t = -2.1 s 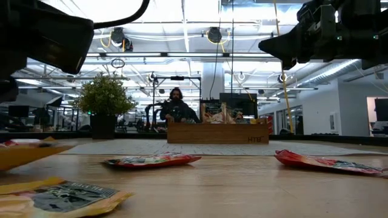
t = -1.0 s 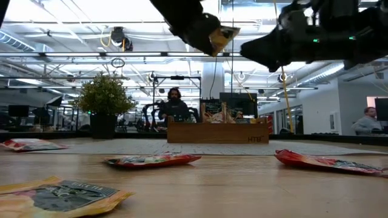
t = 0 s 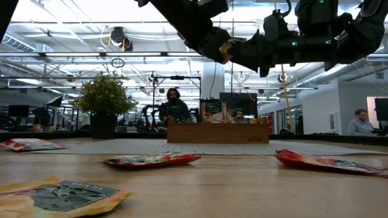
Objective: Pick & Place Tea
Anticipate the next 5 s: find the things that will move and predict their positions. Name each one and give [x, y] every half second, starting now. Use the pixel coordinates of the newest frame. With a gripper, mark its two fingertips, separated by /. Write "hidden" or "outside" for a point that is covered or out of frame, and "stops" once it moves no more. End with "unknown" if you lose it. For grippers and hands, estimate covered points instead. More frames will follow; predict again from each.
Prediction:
yellow tea packet: [229, 50] [233, 64] [236, 78] [238, 92] [240, 106] [241, 115] [242, 117] [242, 118] [243, 119] [243, 120] [244, 124]
robot's left gripper: [222, 58]/[222, 58] [220, 59]/[222, 60] [217, 58]/[224, 62] [209, 48]/[215, 46] [190, 59]/[195, 55] [189, 64]/[194, 59] [188, 66]/[192, 62] [187, 67]/[192, 63] stops
robot's right gripper: [226, 53]/[228, 59] [228, 60]/[228, 60] [231, 77]/[231, 77] [256, 98]/[256, 98] [254, 112]/[254, 112] [244, 125]/[244, 125] [248, 123]/[249, 122] [249, 121]/[251, 119] [246, 115]/[248, 113] [245, 114]/[245, 114] [247, 132]/[247, 132]

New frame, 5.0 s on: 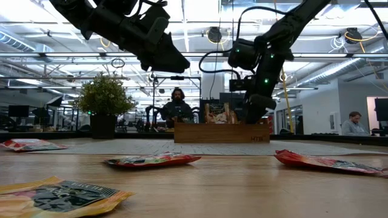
yellow tea packet: [53, 199] [53, 199] [53, 199] [53, 199] [53, 199] [53, 199] [51, 198] [48, 183] [44, 145] [190, 50] [204, 65]
robot's left gripper: [186, 70]/[191, 65] [186, 71]/[191, 66] [185, 72]/[190, 67] [167, 94]/[163, 86] [99, 52]/[79, 15] [2, 132]/outside outside outside outside [187, 60]/[187, 62] [194, 71]/[194, 72]
robot's right gripper: [247, 132]/[247, 132] [247, 132]/[247, 132] [241, 120]/[241, 120] [229, 82]/[229, 82] [235, 80]/[235, 80] [241, 51]/[241, 51] [242, 47]/[242, 47] [242, 47]/[242, 47] [242, 47]/[242, 47] [230, 59]/[230, 60] [223, 64]/[221, 73]

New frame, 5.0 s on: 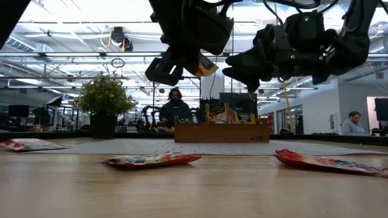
yellow tea packet: [204, 65] [218, 68] [221, 65] [216, 70] [235, 84] [245, 105] [248, 118] [249, 123] stops
robot's left gripper: [194, 71]/[194, 72] [209, 73]/[209, 74] [215, 69]/[215, 71] [240, 68]/[240, 74] [247, 46]/[242, 40] [201, 47]/[200, 42] [192, 50]/[191, 46] [190, 58]/[189, 53] stops
robot's right gripper: [223, 64]/[221, 73] [221, 57]/[217, 66] [221, 68]/[219, 72] [221, 69]/[221, 69] [236, 82]/[236, 82] [250, 101]/[250, 101] [249, 123]/[249, 123] [248, 117]/[248, 116] [248, 112]/[249, 109] [298, 83]/[289, 85] outside

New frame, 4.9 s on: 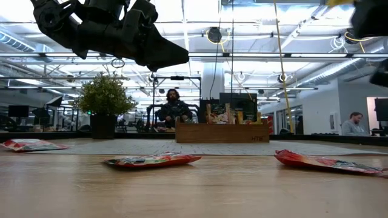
red tea packet: hidden hidden hidden [370, 148] [359, 149] [359, 149] [359, 149] [360, 146] [360, 149] [356, 141] [321, 114]
robot's right gripper: outside outside outside [368, 147]/[368, 147] [318, 128]/[318, 128] [324, 55]/[324, 55] outside/[371, 125] outside/[365, 146] outside/[375, 161] [370, 158]/[369, 158] [314, 118]/[314, 118]

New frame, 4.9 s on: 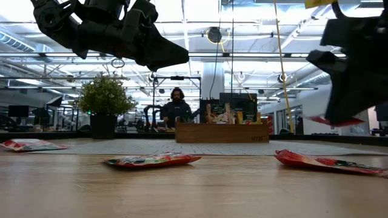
red tea packet: [335, 121] [263, 87] [222, 83] [219, 86] [219, 85] [216, 86] [199, 80] [188, 102] [191, 113] [193, 114] [192, 117]
robot's left gripper: [190, 57]/[189, 53] [191, 56]/[190, 51] [192, 48]/[191, 42] [196, 70]/[203, 56] [215, 76]/[223, 60] [212, 83]/[213, 82] [201, 64]/[201, 64] [188, 87]/[188, 87] [193, 102]/[193, 102] [193, 100]/[193, 100] [191, 103]/[191, 103]
robot's right gripper: [326, 125]/[326, 125] [254, 91]/[254, 91] [214, 87]/[214, 87] [211, 89]/[211, 89] [210, 87]/[210, 87] stops

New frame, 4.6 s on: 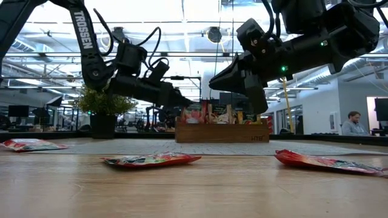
red tea packet: [193, 114] [192, 118] [191, 122] stops
red tea packet: [386, 173] [386, 173] [386, 173] [386, 173] [386, 173] [386, 173] [386, 173] [359, 146] [315, 100] [271, 55] [217, 44]
robot's left gripper: [192, 101]/[192, 101] [190, 104]/[190, 104] [189, 105]/[191, 105] [197, 44]/[198, 42] [172, 3]/outside outside stops
robot's right gripper: [208, 87]/[208, 86] [208, 87]/[208, 86] [208, 87]/[208, 86] [208, 87]/[208, 86] [222, 44]/[222, 44] outside outside outside outside [371, 68]/[371, 68] [223, 66]/[223, 66]

